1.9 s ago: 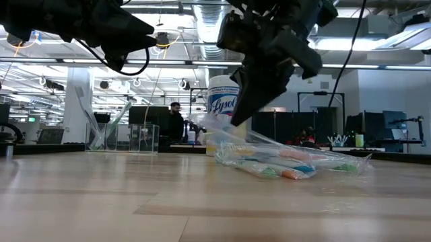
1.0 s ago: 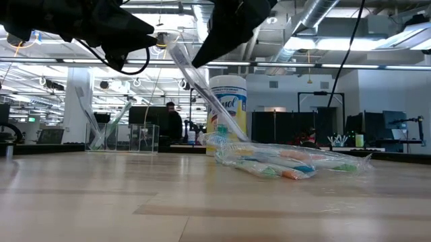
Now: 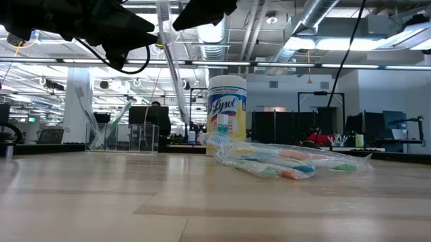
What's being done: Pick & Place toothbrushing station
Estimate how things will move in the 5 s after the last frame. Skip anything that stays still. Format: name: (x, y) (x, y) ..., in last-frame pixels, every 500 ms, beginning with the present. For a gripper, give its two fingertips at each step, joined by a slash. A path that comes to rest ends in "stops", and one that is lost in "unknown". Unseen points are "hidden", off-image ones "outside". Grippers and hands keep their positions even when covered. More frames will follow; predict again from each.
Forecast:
plastic-wrapped pale purple toothbrush: (172, 60) (168, 54) (164, 50) (167, 58) (169, 65) (152, 74) (144, 86) (143, 100) (143, 111) (143, 115) (148, 120)
robot's left gripper: (157, 40)/(154, 30) (159, 31)/(155, 19) (160, 28)/(159, 28) (160, 30)/(160, 30) (159, 44)/(159, 44) (144, 53)/(144, 53) (140, 66)/(140, 66) (141, 84)/(141, 84) (143, 96)/(143, 96) (144, 102)/(144, 102) (140, 102)/(144, 102)
robot's right gripper: (174, 29)/(174, 29) (166, 18)/(166, 18) (165, 19)/(165, 19) (168, 26)/(168, 26) (169, 26)/(169, 26) (164, 24)/(164, 24) (164, 25)/(164, 25) (164, 25)/(164, 25) (167, 39)/(167, 39) (167, 43)/(167, 43) (168, 59)/(168, 59)

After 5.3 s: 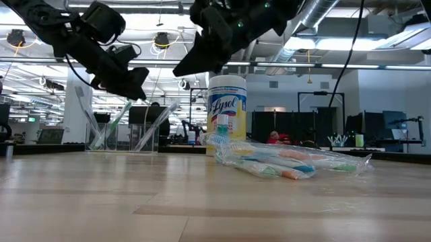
robot's left gripper: (138, 97)/(144, 98) (143, 84)/(149, 82) (141, 83)/(146, 80) (145, 74)/(148, 70) (145, 68)/(147, 62) (145, 67)/(147, 61) stops
robot's right gripper: (174, 75)/(175, 75) (184, 82)/(185, 84) (208, 69)/(208, 71) (216, 82)/(216, 85) (220, 89)/(220, 91) (220, 96)/(221, 98) (218, 97)/(218, 99) (218, 98)/(219, 100) (217, 102)/(217, 104) (215, 105)/(216, 108) (217, 111)/(219, 113)

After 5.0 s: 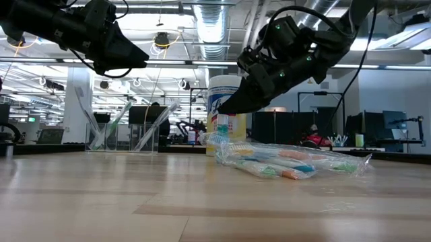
small blue mouthwash bottle: (222, 138) (222, 138) (221, 137) (212, 125) (193, 98) (174, 54) (168, 40) (166, 33) (164, 26) (161, 17) (160, 13)
robot's left gripper: (146, 65)/(148, 59) (146, 65)/(148, 59) (146, 65)/(148, 59) (146, 65)/(148, 59) (146, 65)/(148, 59) (148, 61)/(149, 53) (153, 40)/(150, 30) (161, 48)/(159, 37) (166, 33)/(159, 20) (166, 21)/(157, 7) (164, 16)/(157, 7)
robot's right gripper: (217, 111)/(219, 113) (214, 124)/(216, 125) (214, 123)/(215, 124) (205, 112)/(206, 113) (186, 81)/(187, 83) (169, 35)/(170, 39) (165, 20)/(165, 24) (163, 11)/(162, 16) (163, 2)/(161, 7) outside/(160, 1) outside

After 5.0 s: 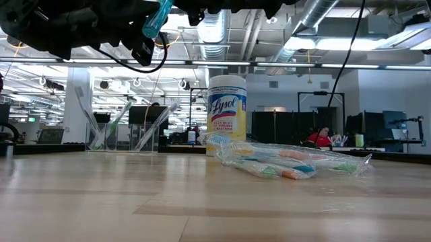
small blue mouthwash bottle: (160, 13) (162, 18) (168, 26) (168, 27) (164, 40) (148, 62) (126, 84) (119, 88) (120, 84) (120, 80) (118, 85)
robot's left gripper: (164, 16)/(157, 7) (165, 21)/(160, 14) (169, 29)/(165, 23) (169, 33)/(165, 27) (168, 51)/(168, 46) (145, 70)/(147, 67) (124, 90)/(127, 88) (116, 88)/(120, 87) (118, 86)/(122, 84) (127, 78)/(131, 77) (114, 71)/(118, 70)
robot's right gripper: outside (166, 3)/(163, 10) (176, 16)/(174, 21) (191, 16)/(188, 22) (198, 23)/(195, 30) (199, 24)/(196, 30) (198, 23)/(195, 30) (195, 25)/(192, 31) stops

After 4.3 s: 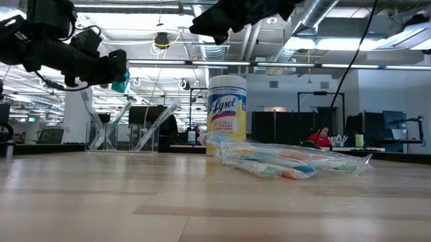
small blue mouthwash bottle: (121, 79) (119, 83) (117, 87) (118, 93) (120, 101) (122, 109) (125, 111) (127, 118) stops
robot's left gripper: (121, 79)/(124, 78) (119, 75)/(123, 74) (116, 79)/(120, 78) (117, 98)/(121, 98) (117, 109)/(122, 109) (120, 112)/(124, 111) (121, 112)/(125, 111) (123, 120)/(128, 120) stops

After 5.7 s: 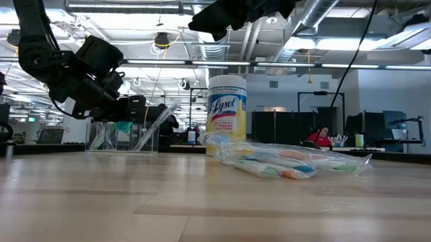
small blue mouthwash bottle: (127, 118) (127, 118) (126, 124) (123, 136) stops
robot's left gripper: (123, 120)/(132, 120) (124, 119)/(132, 119) (124, 119)/(134, 119) (123, 116)/(136, 116) (134, 93)/(144, 90) (148, 86)/(156, 82) (155, 79)/(160, 73) (154, 75)/(158, 68) stops
robot's right gripper: (193, 21)/(189, 26) (193, 21)/(189, 26) (193, 21)/(189, 26) (193, 21)/(189, 26) (195, 21)/(191, 27) (219, 51)/(213, 58) (238, 94)/(235, 97) (262, 121)/(260, 122) (270, 138)/(268, 138) (267, 138)/(264, 138) (269, 150)/(267, 149)

